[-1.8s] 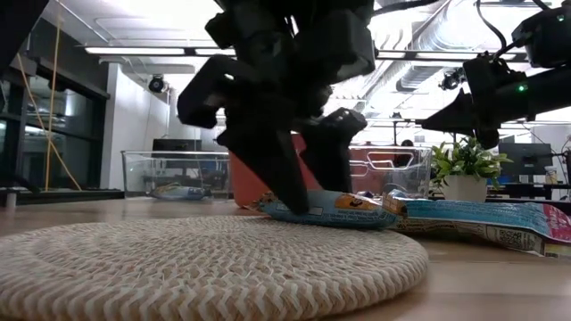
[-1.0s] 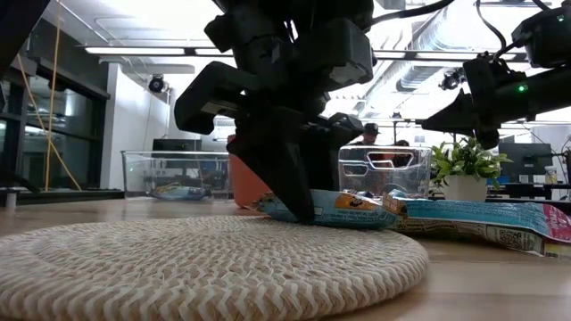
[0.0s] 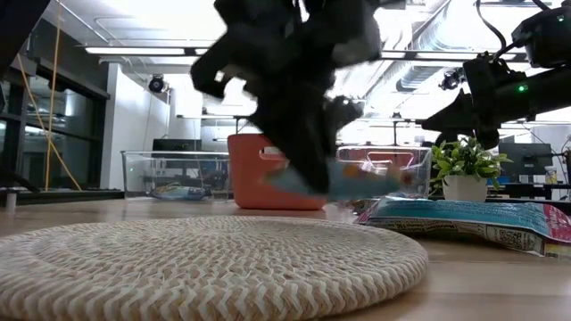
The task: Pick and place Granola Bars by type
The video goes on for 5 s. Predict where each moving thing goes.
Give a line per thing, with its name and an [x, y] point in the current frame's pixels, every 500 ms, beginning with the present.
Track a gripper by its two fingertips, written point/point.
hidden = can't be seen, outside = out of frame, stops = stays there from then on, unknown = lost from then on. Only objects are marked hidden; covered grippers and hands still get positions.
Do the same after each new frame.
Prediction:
light blue granola bar: [337, 181] [364, 54] hidden hidden hidden [278, 58] [278, 109] [279, 150] hidden hidden hidden
robot's left gripper: [330, 188]/[322, 187] [373, 48]/[372, 41] outside outside [297, 0]/outside [277, 66]/[281, 65] [268, 128]/[273, 126] [270, 156]/[275, 154] [274, 155]/[291, 147] [308, 125]/[324, 106] [361, 1]/outside

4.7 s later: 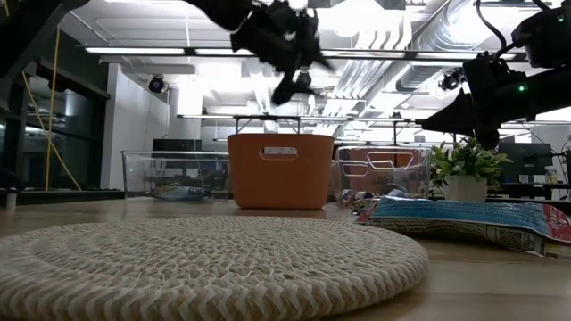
blue and pink granola bar: [471, 224] [471, 224] [471, 224] [471, 224] [471, 224] [471, 224] [471, 224] [472, 223] [469, 193] [459, 103] [451, 16]
robot's left gripper: [325, 97]/[336, 73] outside outside outside [443, 96]/[402, 94] [437, 175]/[401, 196] [431, 214]/[399, 234] [415, 220]/[392, 229] [412, 221]/[401, 226] [417, 201]/[409, 202] outside

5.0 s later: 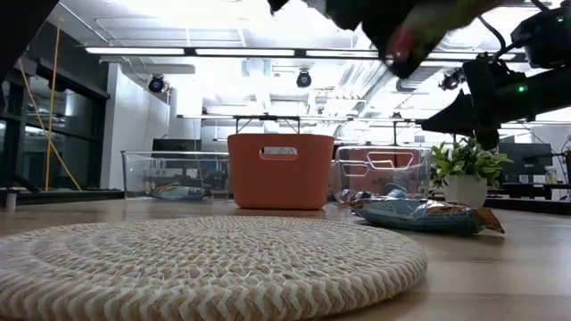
blue and pink granola bar: [451, 16] hidden hidden hidden hidden [361, 113] [369, 130] [383, 184] [385, 192] stops
robot's left gripper: [466, 15]/outside outside outside [403, 3]/outside [362, 84]/[368, 77] [364, 116]/[368, 112] [371, 136]/[376, 131] [367, 142]/[381, 128] [391, 111]/[403, 91] outside outside

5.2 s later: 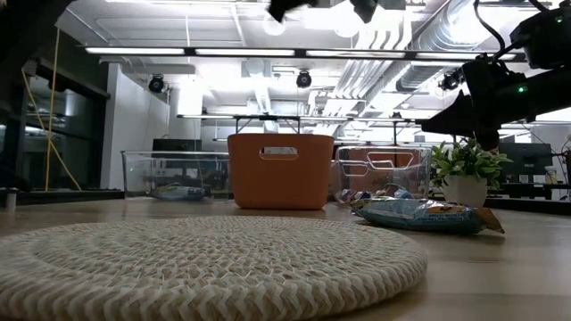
light blue granola bar: [427, 216] [427, 216] [427, 216] [427, 216] [427, 216] [427, 216] [427, 216] [429, 214] [421, 216] [420, 212] [417, 194]
robot's left gripper: outside outside [358, 40]/[338, 37] [388, 125]/[364, 130] [396, 158]/[373, 160] [404, 153]/[381, 149] [415, 176]/[395, 175] [406, 216]/[385, 217] [403, 222]/[385, 226] [397, 224]/[389, 225] [394, 214]/[387, 212]

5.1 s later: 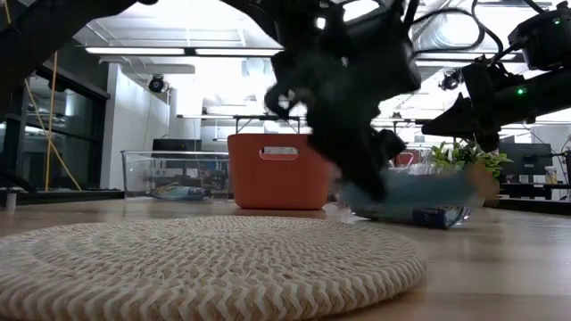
light blue granola bar: [417, 190] [449, 27] hidden hidden [277, 66] [293, 147] [291, 152] hidden hidden hidden hidden
robot's left gripper: [390, 200]/[382, 196] outside outside outside [278, 75]/[284, 74] [291, 151]/[298, 150] [291, 160]/[299, 160] [288, 162]/[300, 161] [292, 162]/[310, 160] [293, 134]/[309, 132] [300, 77]/[311, 68]

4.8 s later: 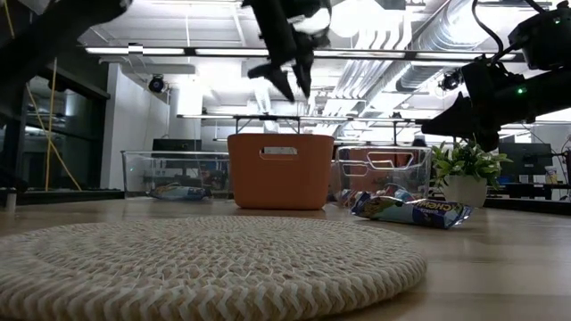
robot's left gripper: [294, 104]/[308, 99] [316, 39]/[318, 23] [353, 24]/[339, 24] [384, 61]/[363, 63] [409, 102]/[387, 105] [414, 149]/[393, 152] [415, 179]/[395, 182] [406, 184]/[384, 187] [418, 192]/[386, 199] [419, 217]/[386, 227] [408, 223]/[387, 227]

